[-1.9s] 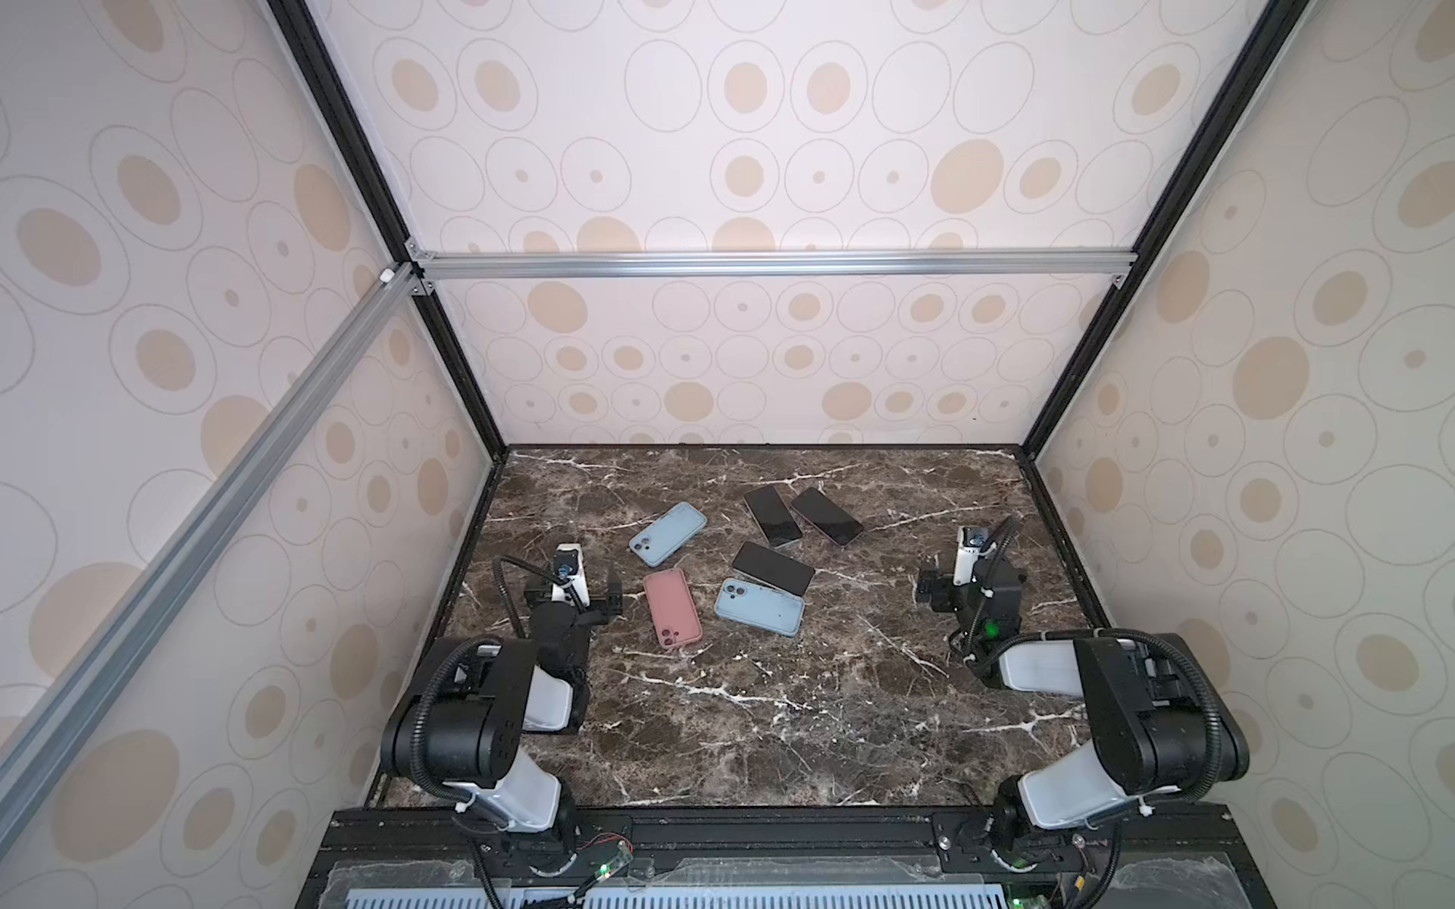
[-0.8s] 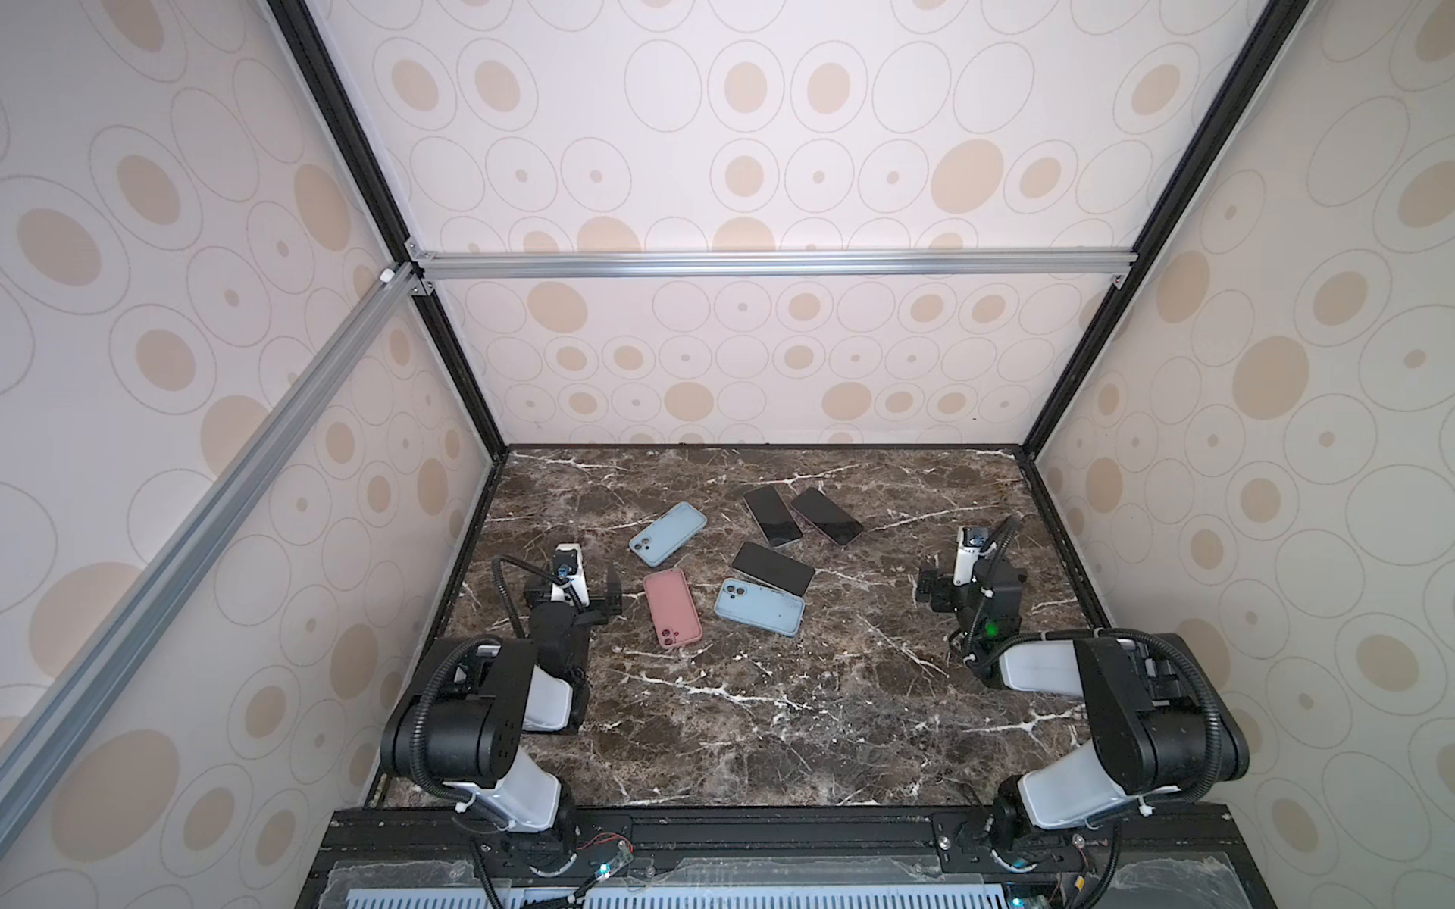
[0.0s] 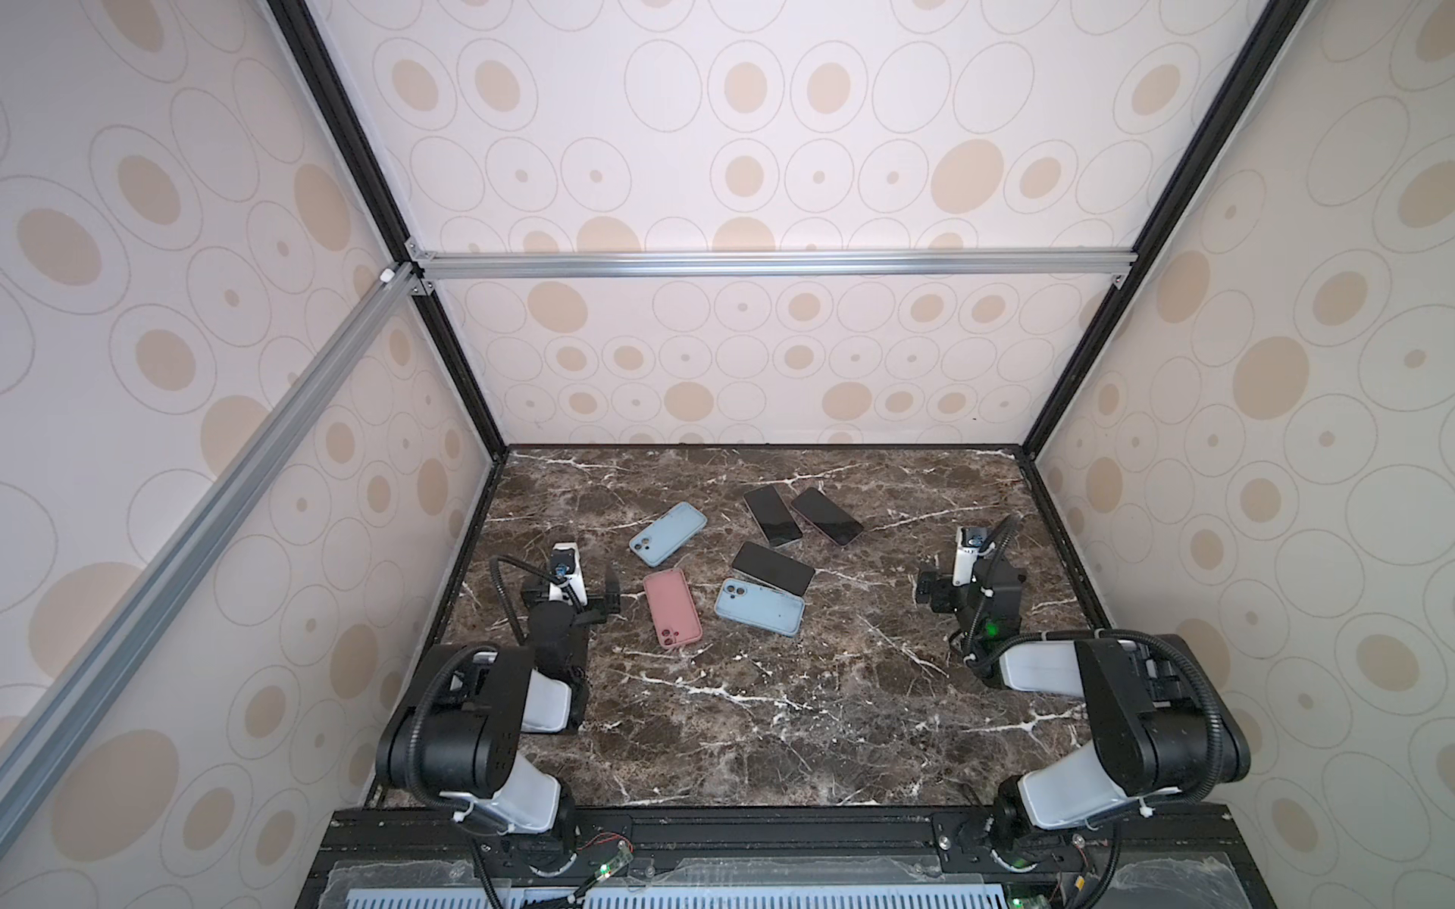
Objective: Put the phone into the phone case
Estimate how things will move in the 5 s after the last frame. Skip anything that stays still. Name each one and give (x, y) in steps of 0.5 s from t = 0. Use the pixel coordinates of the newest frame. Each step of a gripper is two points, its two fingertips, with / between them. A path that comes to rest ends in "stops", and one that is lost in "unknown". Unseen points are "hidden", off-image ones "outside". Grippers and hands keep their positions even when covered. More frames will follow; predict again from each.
light blue phone case: (759, 607) (759, 607) (759, 607) (759, 607) (759, 607) (759, 607) (761, 607) (774, 613) (785, 616) stops
robot's left gripper: (549, 563)/(607, 560) (554, 528)/(613, 522) (619, 564)/(673, 562) (664, 577)/(708, 575) (695, 578)/(725, 576) (713, 590)/(738, 588) (721, 601)/(745, 599) (737, 610)/(758, 609) (746, 625)/(766, 624) stops
robot's right gripper: (924, 564)/(978, 564) (935, 554)/(991, 558) (910, 576)/(964, 580) (885, 603)/(934, 602) (876, 607)/(917, 609) (869, 609)/(905, 614) (866, 610)/(897, 616) (862, 616)/(890, 623) (846, 634)/(872, 640) (832, 632)/(857, 637) (822, 623)/(844, 628)

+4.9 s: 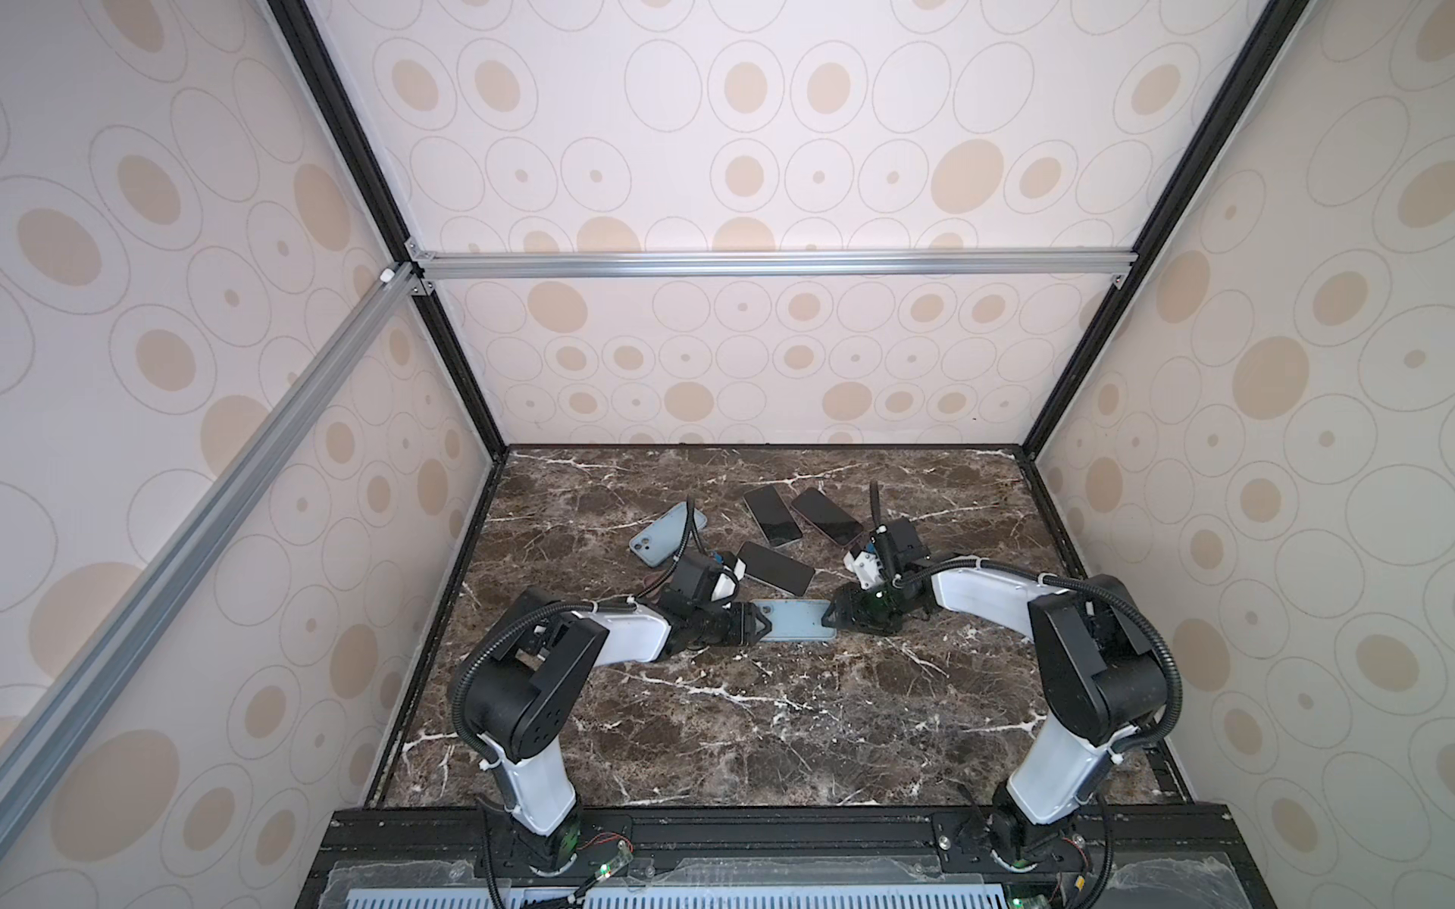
robot's left gripper: (753, 630)/(773, 628) (753, 631)/(770, 629) (749, 641)/(766, 639) (740, 644)/(761, 642) (720, 620)/(763, 616) (690, 616)/(740, 611) (668, 620)/(719, 616) (661, 619)/(714, 617) stops
robot's right gripper: (824, 622)/(847, 627) (813, 625)/(835, 629) (811, 638)/(834, 641) (815, 642)/(843, 645) (813, 597)/(855, 579) (804, 584)/(837, 552) (774, 584)/(800, 549) (766, 588)/(790, 555) (766, 588)/(787, 560) stops

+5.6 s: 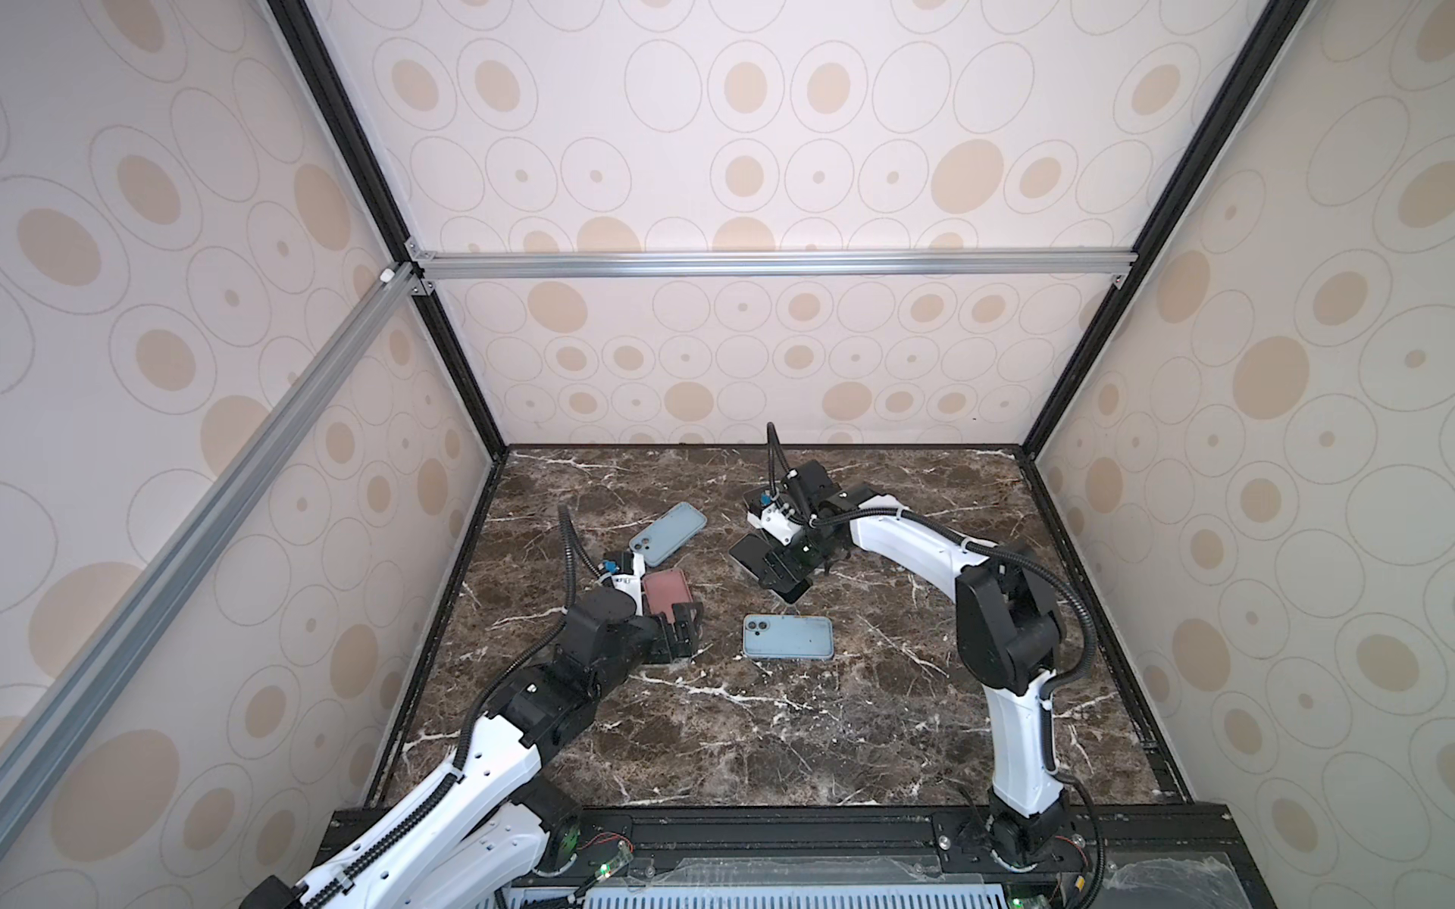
black-screen phone: (771, 566) (775, 588) (763, 613) (752, 620) (746, 622) (743, 625) (741, 625) (741, 625) (739, 599) (734, 579) (729, 562)
robot's left gripper: (647, 613)/(700, 606) (679, 611)/(724, 606) (688, 601)/(713, 591) (696, 604)/(713, 596) (699, 604)/(710, 598) (699, 607)/(704, 605) (706, 604)/(708, 603) (706, 604)/(707, 603) (703, 582)/(704, 581) (691, 566)/(692, 566) (680, 560)/(681, 560)
robot's right gripper: (763, 583)/(787, 563) (769, 605)/(793, 584) (759, 636)/(783, 612) (745, 638)/(769, 611) (738, 645)/(761, 617) (733, 646)/(757, 617) (734, 646)/(757, 617) (735, 645)/(766, 607) (766, 624)/(801, 606) (782, 590)/(800, 590) (770, 582)/(778, 583)

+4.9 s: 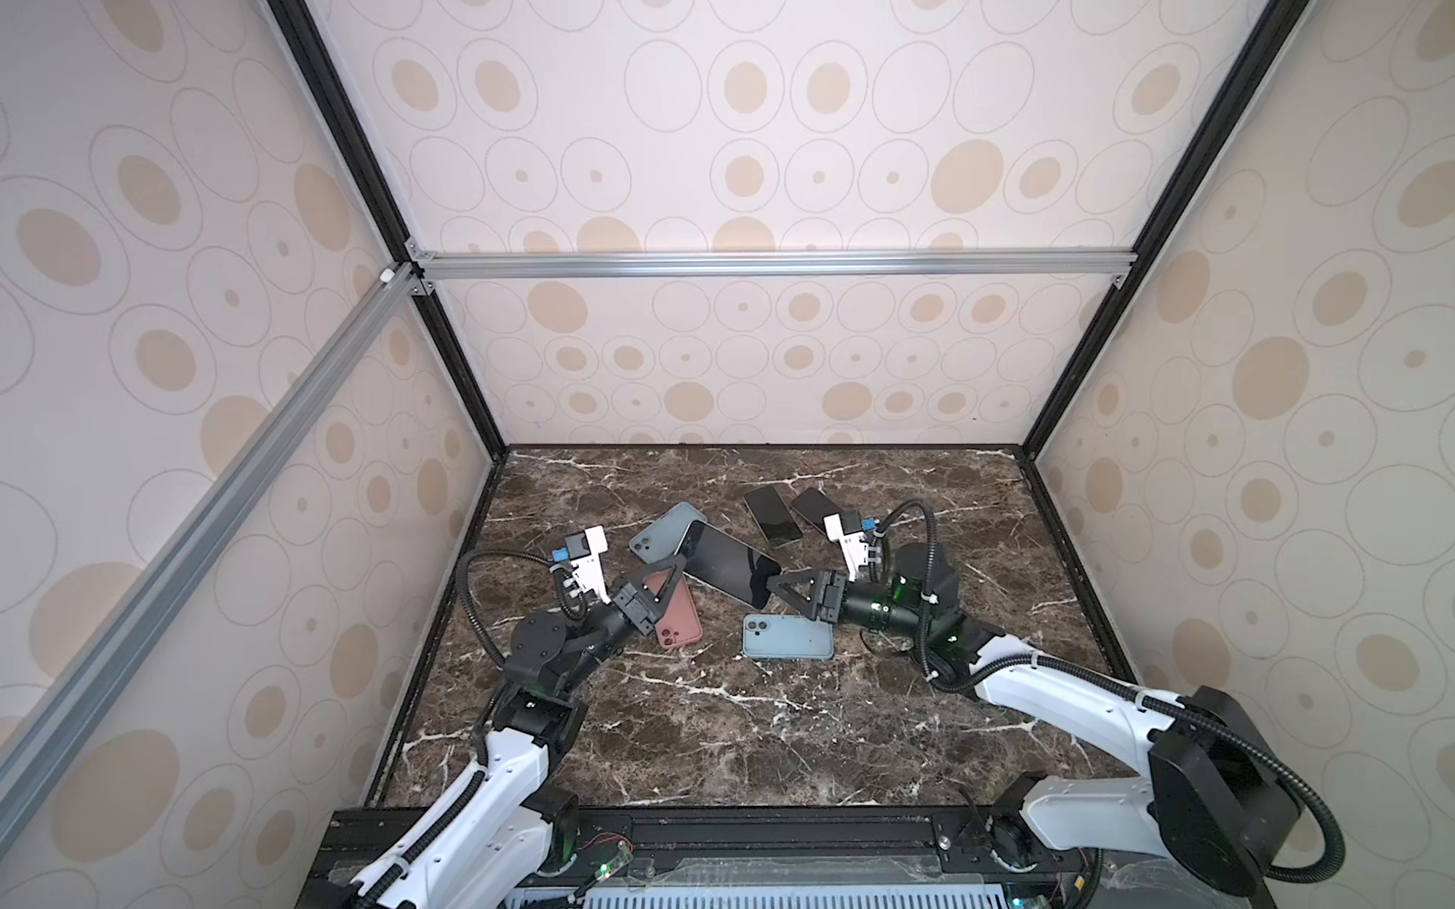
black-screen phone: (730, 564) (723, 557) (717, 549) (715, 544) (716, 541) (716, 541) (731, 547) (758, 560) (796, 586) (820, 606) (822, 616)
robot's left gripper: (682, 560)/(682, 560) (675, 556)/(676, 556) (667, 555)/(668, 555) (664, 549)/(664, 549) (663, 545)/(663, 545) (665, 547)/(665, 546) (669, 553)/(669, 549) (677, 561)/(688, 549) (697, 582)/(722, 571) (719, 615)/(747, 608) (729, 635)/(754, 629)
robot's right gripper: (771, 583)/(781, 584) (765, 583)/(770, 584) (762, 578)/(763, 578) (759, 569)/(759, 568) (758, 562)/(757, 561) (758, 558)/(757, 558) (767, 557)/(767, 557) (796, 570)/(797, 570) (836, 595)/(838, 595) (858, 614)/(860, 615) (852, 615)/(854, 616)

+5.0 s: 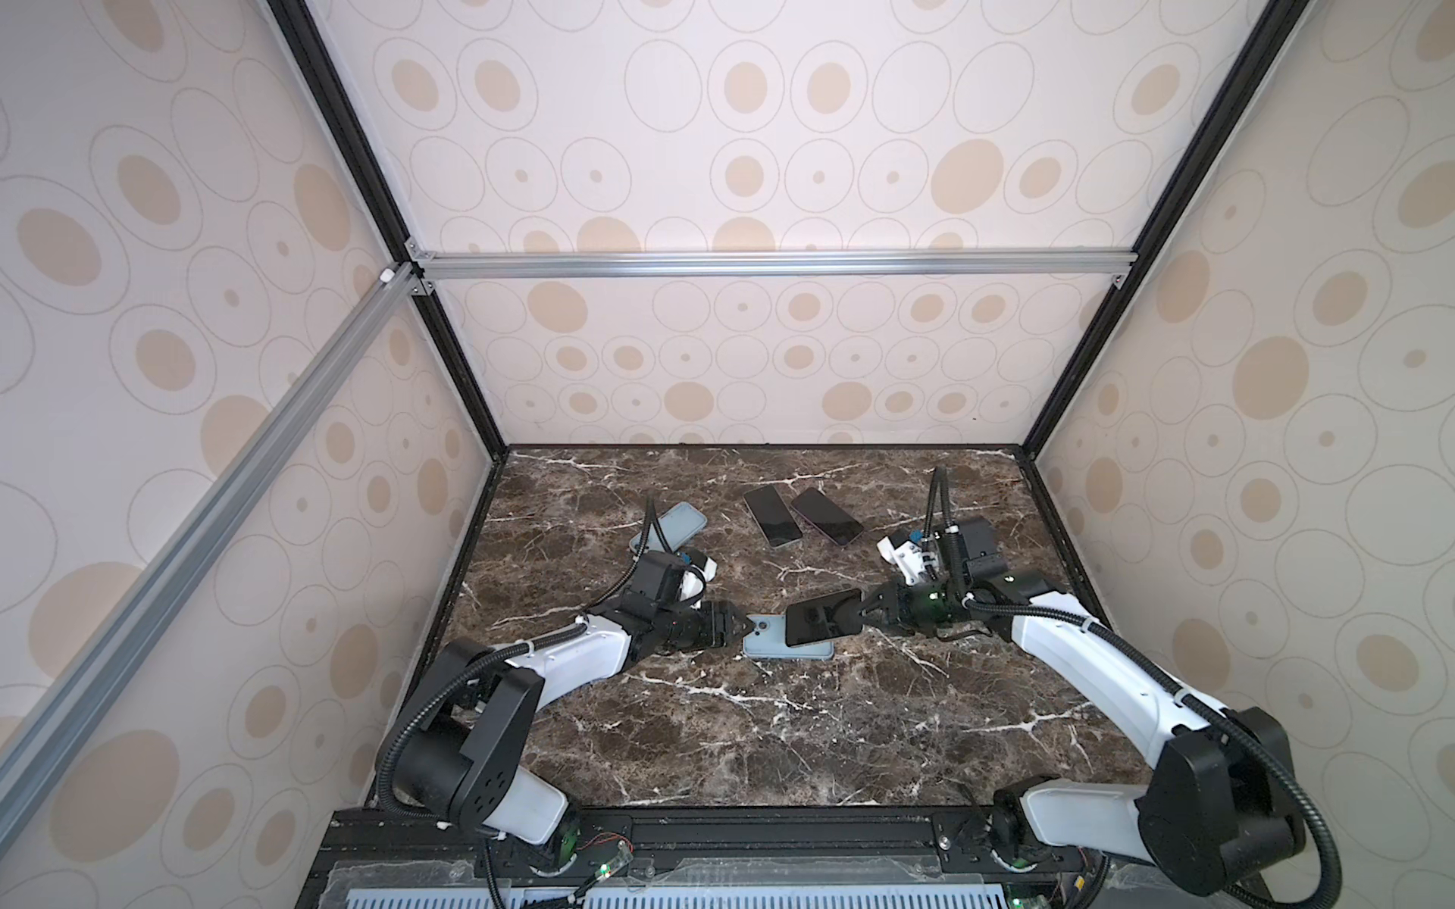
black-screen phone: (823, 616) (816, 615) (809, 615) (805, 619) (801, 622) (796, 625) stops
robot's right gripper: (853, 615)/(854, 615) (845, 609)/(847, 609) (840, 612)/(841, 613) (836, 617)/(837, 618) (832, 620)/(834, 621) (828, 623)/(830, 624) (824, 625)/(825, 626) (823, 630)/(824, 631) (823, 632)/(824, 634) (823, 635)/(827, 639) (821, 639)/(830, 644)

